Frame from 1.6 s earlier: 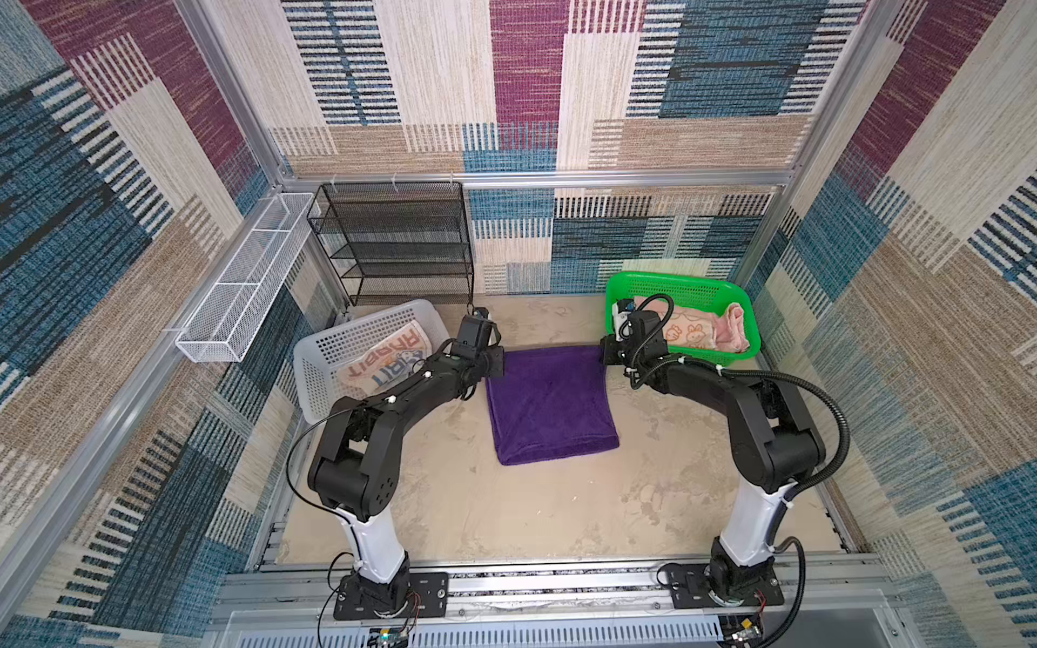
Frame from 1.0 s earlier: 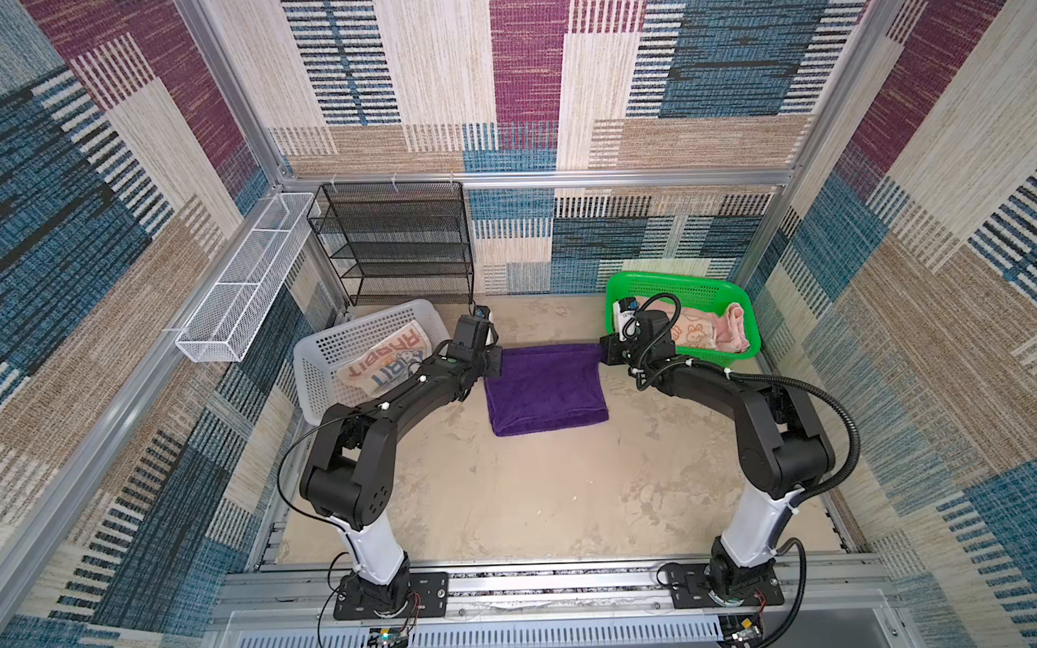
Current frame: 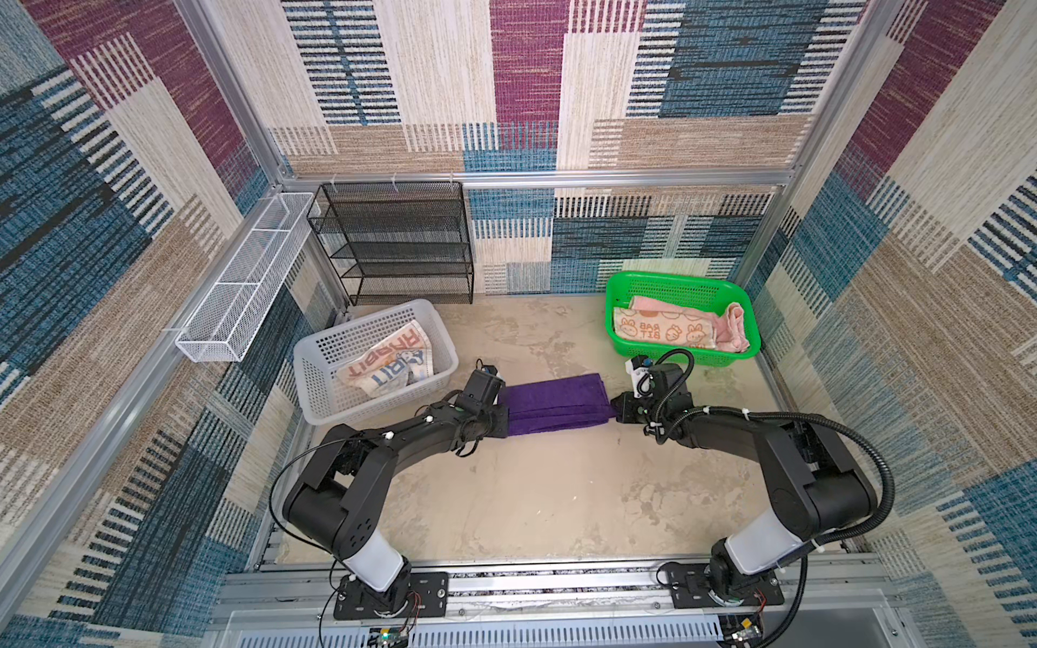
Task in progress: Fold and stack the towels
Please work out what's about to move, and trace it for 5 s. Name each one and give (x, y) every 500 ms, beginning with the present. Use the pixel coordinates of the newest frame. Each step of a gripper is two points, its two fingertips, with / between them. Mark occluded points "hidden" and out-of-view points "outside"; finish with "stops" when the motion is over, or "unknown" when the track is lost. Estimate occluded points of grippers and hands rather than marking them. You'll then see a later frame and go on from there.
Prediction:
purple towel: (551, 405) (550, 409) (549, 411) (550, 411) (550, 412) (547, 413) (543, 408) (544, 386) (574, 340) (605, 335) (636, 329)
robot's left gripper: (498, 420)/(500, 420) (481, 423)/(507, 425) (494, 407)/(518, 409) (508, 431)/(530, 433) stops
robot's right gripper: (612, 403)/(614, 403) (614, 398)/(632, 399) (591, 389)/(608, 389) (588, 429)/(597, 429) (596, 399)/(619, 399) (586, 403)/(603, 403) (570, 401)/(577, 400) (572, 367)/(574, 367) (598, 318)/(600, 318) (646, 306)/(649, 306) (682, 319)/(685, 319)

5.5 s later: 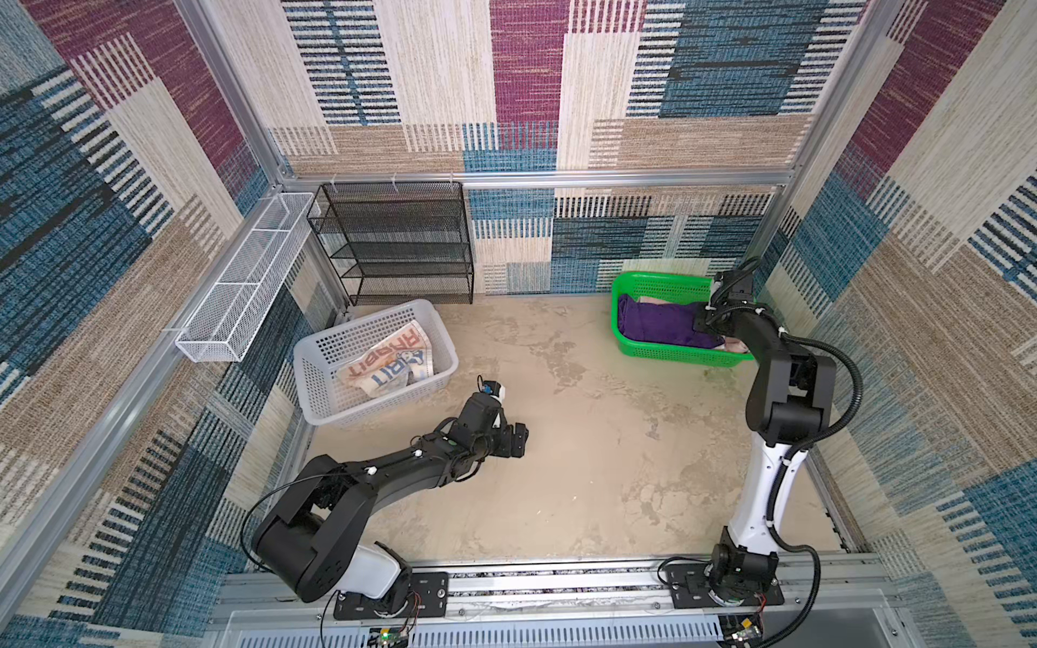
white towel with colourful RABBIT lettering: (387, 360) (387, 360) (387, 360) (387, 360) (387, 360) (389, 359) (399, 356) (450, 358) (547, 400) (559, 426) (554, 421)
robot's left gripper: (492, 430)/(527, 434) (493, 433)/(528, 437) (491, 426)/(528, 430) (446, 382)/(487, 376) (395, 378)/(432, 363) (407, 380)/(424, 372) (413, 357)/(415, 356) (458, 341)/(460, 341) (548, 377)/(550, 378) (549, 407)/(550, 407) (511, 405)/(546, 412)
robot's right gripper: (704, 322)/(707, 322) (708, 321)/(729, 325) (698, 306)/(737, 312) (637, 327)/(673, 327) (599, 364)/(632, 359) (602, 384)/(635, 380) (603, 383)/(637, 379) (604, 386)/(638, 384) (615, 385)/(651, 385) (612, 394)/(647, 392) (599, 405)/(626, 400)

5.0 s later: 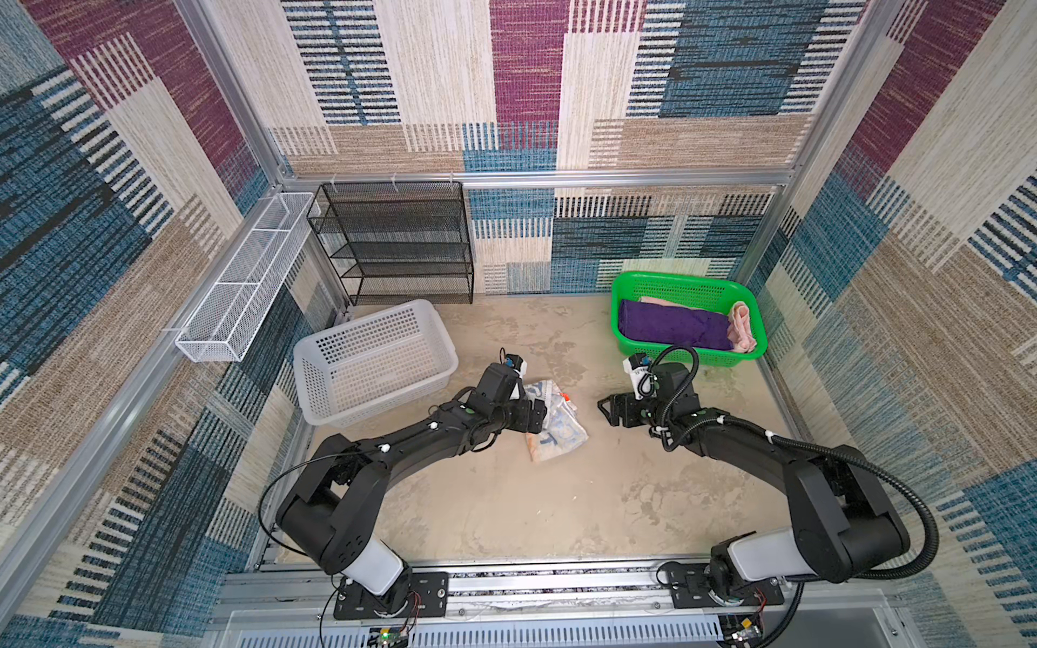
white towel with colourful RABBIT lettering: (554, 421) (554, 421) (556, 423) (556, 423) (556, 423) (556, 424) (556, 423) (558, 415) (563, 399) (560, 397) (546, 404)
robot's left gripper: (511, 405)/(546, 412) (531, 406)/(556, 412) (537, 412)/(557, 420) (541, 416)/(542, 417) (536, 412)/(537, 413) (537, 411)/(538, 412) (534, 412)/(535, 414) (520, 376)/(521, 377) (519, 355)/(521, 356) (524, 426)/(525, 427) (527, 446)/(534, 453)
robot's right gripper: (599, 405)/(626, 400) (594, 402)/(621, 398) (593, 403)/(621, 398) (594, 403)/(622, 397) (592, 396)/(618, 386) (562, 402)/(582, 384) (562, 403)/(574, 394) (581, 351)/(582, 350) (595, 345)/(596, 344) (589, 415)/(591, 414) (583, 419)/(589, 416)

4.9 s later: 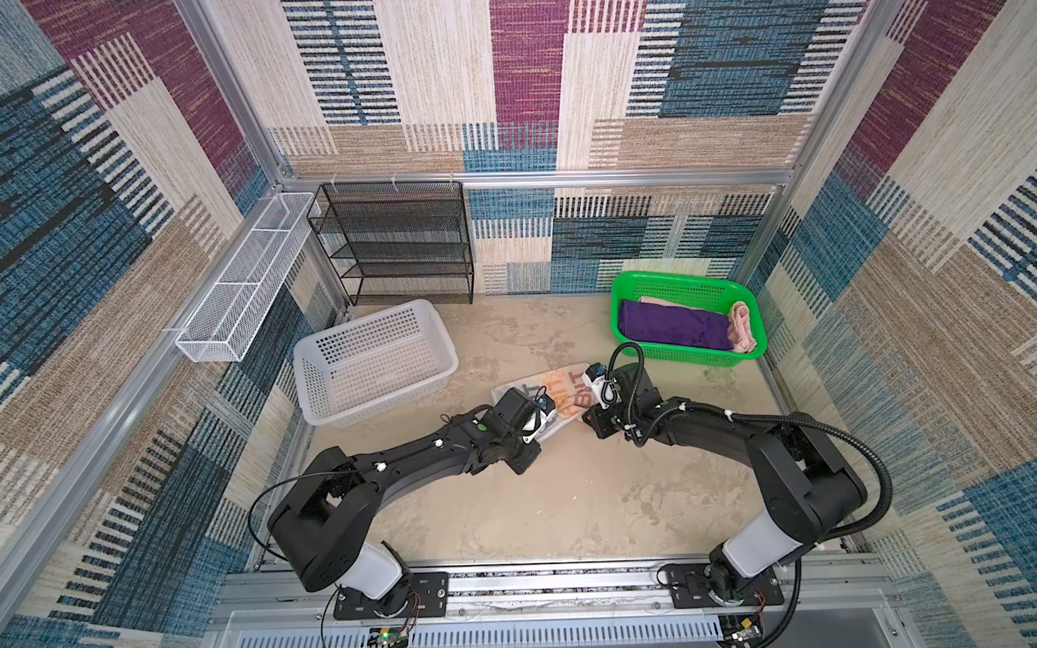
robot's left gripper: (527, 444)/(532, 450) (527, 448)/(536, 457) (523, 434)/(524, 435) (529, 405)/(530, 406) (527, 396)/(528, 397) (513, 397)/(514, 398) (506, 390)/(507, 391) (506, 404)/(507, 405) stops
robot's right gripper: (584, 419)/(588, 416) (581, 415)/(590, 410) (574, 416)/(596, 403) (557, 408)/(578, 390) (559, 414)/(583, 401) (583, 411)/(611, 401) (574, 405)/(588, 397) (570, 392)/(585, 383) (577, 409)/(591, 396) (584, 418)/(599, 405) (582, 406)/(593, 397)

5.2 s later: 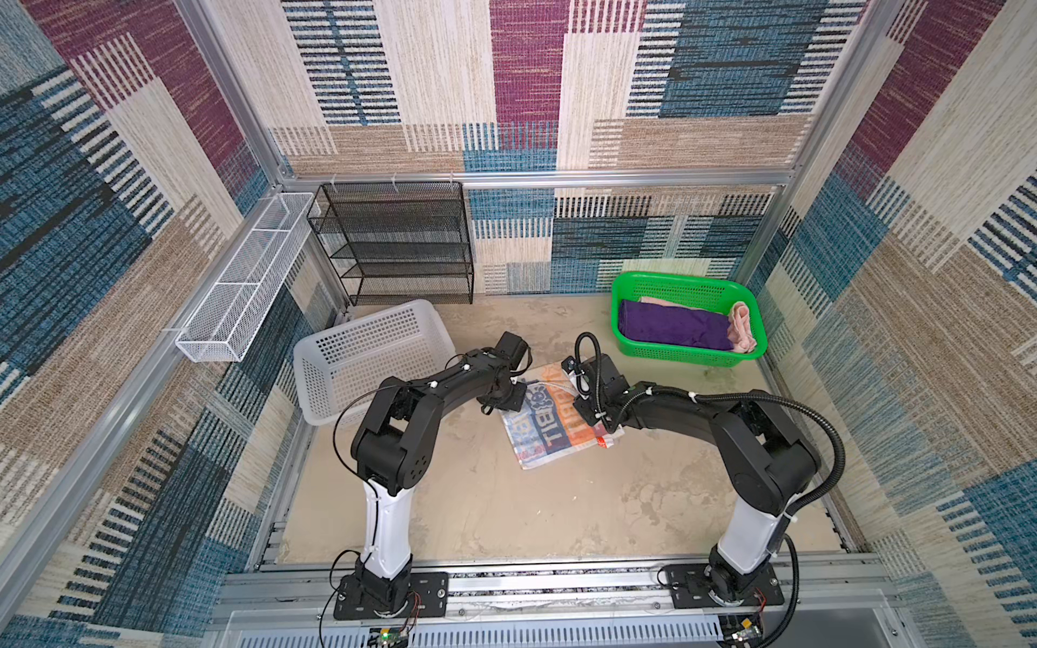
white towel with colourful RABBIT lettering: (559, 416) (560, 412) (561, 408) (556, 384) (577, 371) (568, 377) (554, 384) (551, 396) (554, 413) (557, 419) (559, 423)
robot's left gripper: (509, 405)/(510, 405) (509, 404)/(510, 405) (515, 371)/(516, 371) (518, 317)/(519, 317) (518, 317)/(519, 317) (510, 333)/(512, 333) (501, 309)/(502, 310) (497, 337)/(498, 337) (511, 376)/(512, 377) (520, 415)/(521, 415) (521, 428)/(522, 428)
robot's right gripper: (581, 402)/(591, 394) (587, 389)/(589, 387) (596, 352)/(597, 352) (609, 308)/(610, 307) (640, 295)/(642, 294) (647, 302)/(648, 301) (616, 293)/(617, 292) (596, 321)/(597, 320) (609, 366)/(610, 365) (615, 408)/(616, 408) (618, 418)/(619, 418)

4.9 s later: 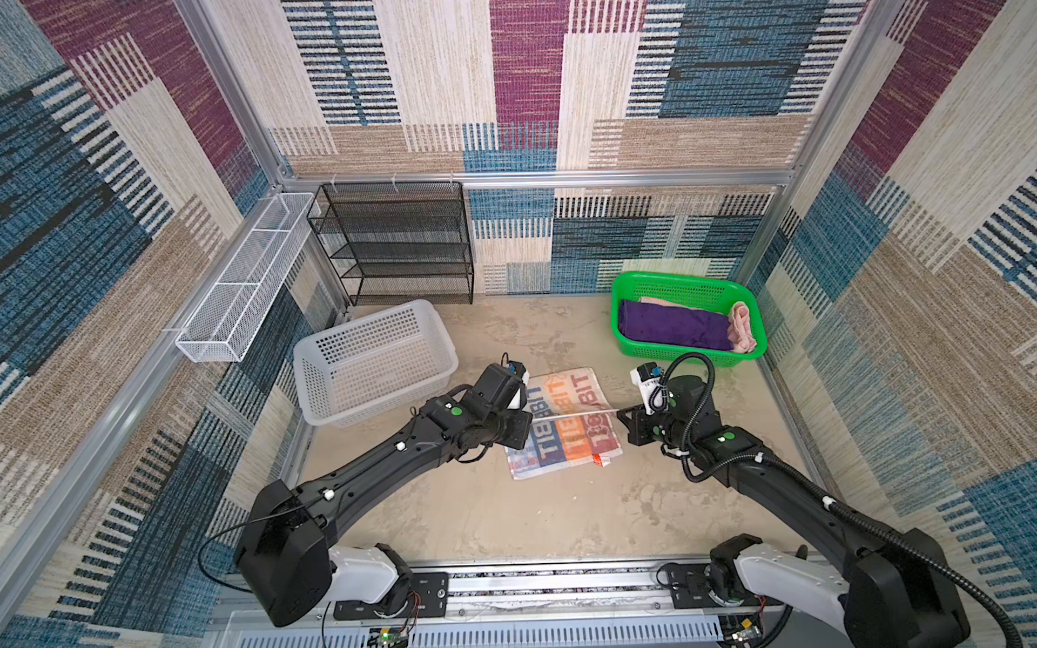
white towel with colourful RABBIT lettering: (559, 423) (559, 423) (557, 424) (559, 426) (559, 426) (558, 426) (549, 423) (548, 407) (543, 401) (544, 420) (545, 426)
robot's left gripper: (521, 426)/(522, 426) (522, 445)/(523, 446) (519, 461)/(533, 466) (497, 436)/(537, 447) (486, 398)/(519, 401) (488, 390)/(514, 391) (502, 391)/(502, 391) (498, 374)/(500, 374) (492, 375)/(494, 376) (503, 409)/(505, 410) (496, 436)/(514, 443)
robot's right gripper: (618, 414)/(619, 414) (615, 444)/(616, 444) (608, 458)/(617, 457) (601, 418)/(623, 416) (583, 372)/(603, 371) (584, 371)/(595, 370) (586, 369)/(587, 369) (585, 346)/(586, 346) (589, 350)/(590, 350) (600, 385)/(600, 384) (600, 414)/(605, 414)

